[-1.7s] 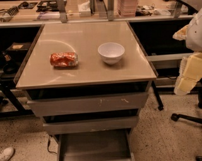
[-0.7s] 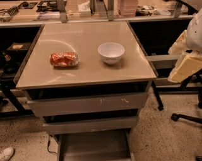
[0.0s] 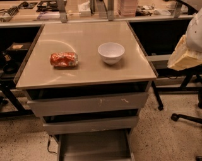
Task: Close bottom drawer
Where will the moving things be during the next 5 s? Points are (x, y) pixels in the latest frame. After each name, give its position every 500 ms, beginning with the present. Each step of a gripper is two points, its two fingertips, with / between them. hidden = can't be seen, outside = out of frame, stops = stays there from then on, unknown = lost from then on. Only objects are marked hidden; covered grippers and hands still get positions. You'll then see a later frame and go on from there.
robot gripper with yellow fingers: (168, 67)/(168, 64) (169, 67)/(169, 64) (172, 82)/(172, 78) (174, 102)/(174, 98) (173, 116)/(172, 112) (162, 132)/(161, 128) (152, 146)/(152, 142) (147, 155)/(147, 151) outside outside outside

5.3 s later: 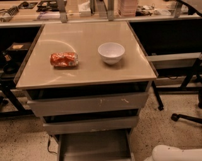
grey drawer: (95, 148) (95, 148) (95, 148) (95, 148) (95, 148) (95, 146) (94, 143) (94, 139) (93, 136) (93, 133) (93, 130)
robot gripper with yellow fingers: outside outside outside outside outside outside outside (118, 158)/(118, 155) (117, 153)/(116, 150) (115, 148)/(114, 145) (114, 145)/(113, 142)

